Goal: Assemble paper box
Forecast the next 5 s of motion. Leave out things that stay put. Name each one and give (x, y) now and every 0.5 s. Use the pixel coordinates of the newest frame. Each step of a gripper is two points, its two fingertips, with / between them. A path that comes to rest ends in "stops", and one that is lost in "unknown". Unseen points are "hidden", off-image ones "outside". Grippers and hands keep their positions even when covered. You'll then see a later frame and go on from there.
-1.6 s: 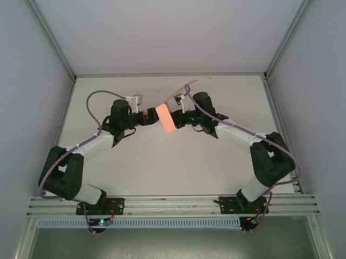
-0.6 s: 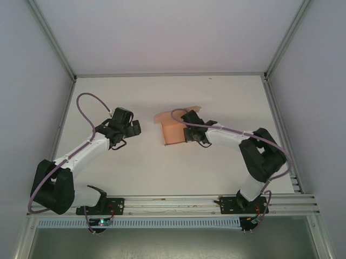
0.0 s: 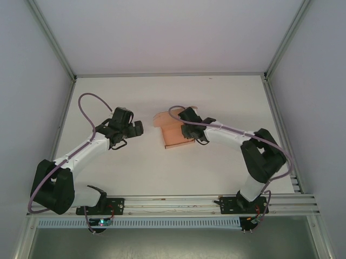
orange paper box: (176, 127) (175, 128) (174, 128) (173, 128) (175, 126) (177, 124) (174, 116) (170, 107) (172, 107) (174, 108) (184, 112)
robot's left gripper: (117, 130)/(136, 124) (123, 126)/(141, 122) (124, 126)/(142, 122) (125, 125)/(144, 122) (125, 126)/(143, 123) (124, 125)/(142, 121) (126, 124)/(144, 120) (145, 114)/(160, 113) (146, 115)/(162, 114) (141, 115)/(158, 113) (118, 126)/(138, 123)
robot's right gripper: (186, 129)/(192, 128) (187, 124)/(196, 123) (184, 130)/(192, 129) (184, 133)/(193, 133) (183, 128)/(188, 128) (185, 130)/(187, 130) (183, 122)/(184, 122) (165, 115)/(165, 115) (163, 117)/(163, 117) (164, 114)/(164, 114) (193, 118)/(194, 118)

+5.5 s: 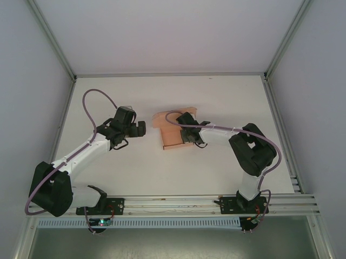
orange paper box: (176, 128) (175, 130) (176, 129) (177, 129) (177, 129) (177, 129) (176, 127) (173, 120) (172, 115) (171, 121) (168, 130)
robot's left gripper: (119, 126)/(139, 123) (122, 124)/(141, 121) (132, 125)/(149, 127) (150, 117)/(159, 122) (156, 121)/(157, 121) (158, 120)/(158, 120) (155, 115)/(156, 115) (155, 107)/(156, 107) (156, 109)/(156, 109) (155, 118)/(158, 116) (141, 121)/(159, 115)
robot's right gripper: (188, 133)/(189, 133) (185, 128)/(194, 127) (197, 118)/(210, 112) (192, 119)/(195, 107) (189, 118)/(190, 109) (191, 116)/(191, 110) (190, 113)/(190, 113) (185, 105)/(185, 105) (183, 108)/(183, 108) (183, 115)/(183, 115) (182, 121)/(182, 121)

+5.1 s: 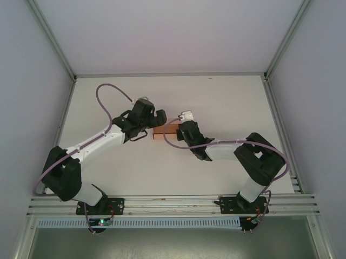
orange paper box: (167, 132) (167, 130) (167, 129) (166, 129) (166, 129) (166, 127) (171, 122) (173, 121) (173, 123) (173, 127) (173, 132)
robot's left gripper: (141, 119)/(159, 112) (148, 125)/(157, 120) (151, 126)/(156, 123) (151, 125)/(152, 124) (149, 125)/(150, 125) (149, 125)/(149, 125) (139, 110)/(154, 108) (155, 120)/(168, 136) (158, 120)/(167, 137) (160, 122)/(164, 129) (161, 124)/(164, 131)
robot's right gripper: (181, 122)/(182, 122) (180, 125)/(181, 125) (177, 136)/(187, 131) (182, 128)/(198, 125) (173, 121)/(184, 123) (167, 121)/(172, 124) (175, 115)/(178, 118) (180, 116)/(181, 121) (178, 117)/(179, 123) (177, 116)/(178, 124) (196, 102)/(200, 114)

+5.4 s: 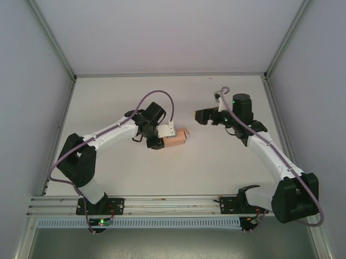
robot's right gripper: (195, 112)/(208, 109) (182, 132)/(189, 126) (185, 128)/(187, 127) (185, 129)/(186, 129) (184, 129)/(184, 129) (184, 129)/(184, 129) (184, 129)/(184, 129) (183, 134)/(184, 134) (183, 134)/(189, 132) (182, 133)/(186, 132) (183, 128)/(184, 128)

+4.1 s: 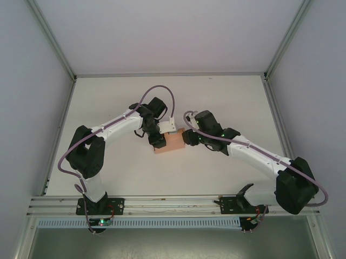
robot's left gripper: (160, 136)/(162, 143) (160, 136)/(162, 143) (160, 135)/(163, 143) (155, 122)/(166, 137) (143, 130)/(152, 134) (147, 135)/(149, 135) (151, 135)/(152, 135) (151, 137)/(151, 137) (153, 138)/(153, 138) (151, 137)/(152, 137) (148, 138)/(150, 137)

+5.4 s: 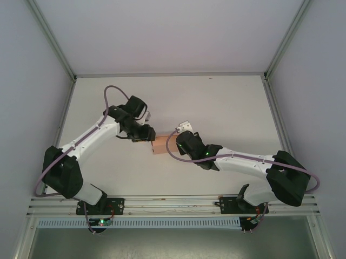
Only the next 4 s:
robot's left gripper: (144, 138)/(151, 137) (146, 139)/(152, 142) (144, 138)/(149, 140) (144, 139)/(149, 141) (147, 138)/(148, 138) (151, 145)/(151, 145) (152, 146)/(153, 146) (151, 146)/(151, 146) (151, 143)/(151, 143)

